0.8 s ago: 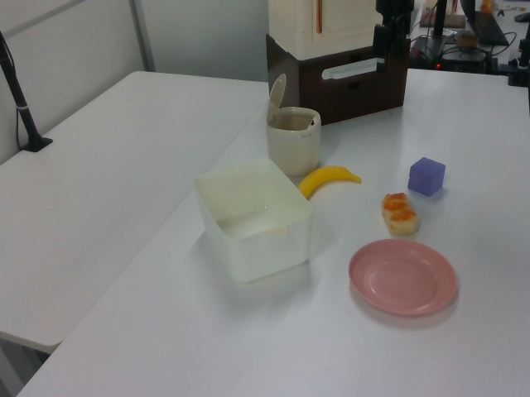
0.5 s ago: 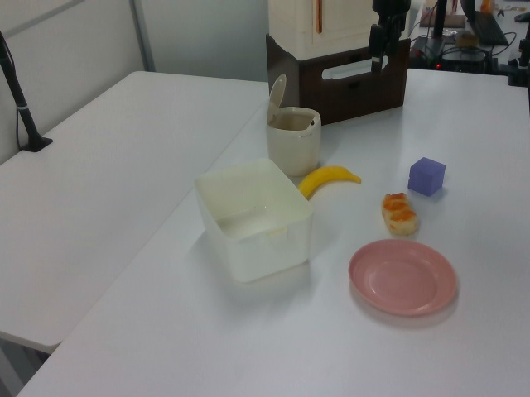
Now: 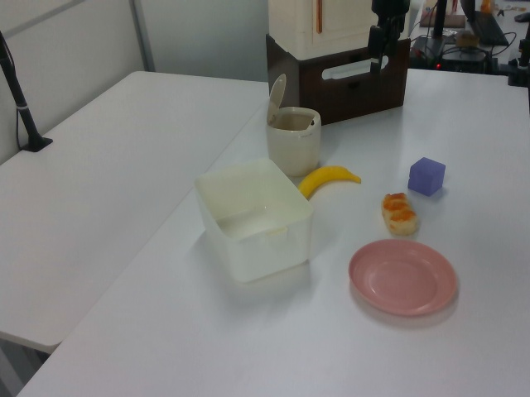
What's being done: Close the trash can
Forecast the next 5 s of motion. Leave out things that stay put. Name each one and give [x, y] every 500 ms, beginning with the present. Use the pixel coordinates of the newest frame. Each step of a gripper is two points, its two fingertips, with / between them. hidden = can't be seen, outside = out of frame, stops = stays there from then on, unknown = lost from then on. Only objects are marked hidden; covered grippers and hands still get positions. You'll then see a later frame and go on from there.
cream trash can lid: [277, 98] [277, 98] [277, 98] [277, 98] [277, 98] [277, 98] [277, 98] [277, 98] [282, 100] [288, 109] [291, 115]
gripper: [390, 56]/[375, 72] [392, 58]/[377, 74] [392, 58]/[378, 74] [376, 53]/[360, 66] [329, 50]/[328, 50] [301, 48]/[301, 48] [270, 53]/[270, 53] [272, 71]/[271, 71] [278, 83]/[278, 83] [295, 100]/[295, 100] [302, 107]/[301, 107]

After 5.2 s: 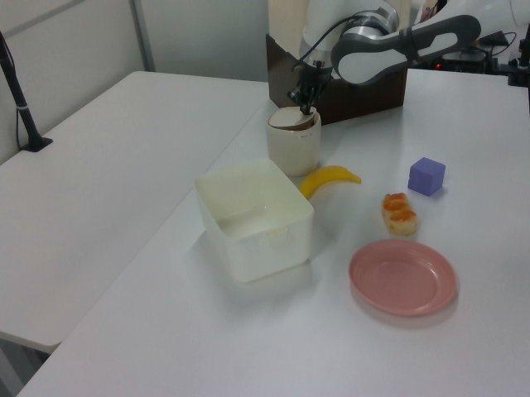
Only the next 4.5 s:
gripper: [304, 111]/[304, 111] [310, 119]/[310, 119] [310, 113]/[310, 114] [323, 84]/[323, 85] [368, 77]/[365, 79] [386, 68]/[373, 81] [391, 56]/[375, 71] [385, 56]/[369, 68] [387, 60]/[370, 72] [388, 62]/[372, 75]

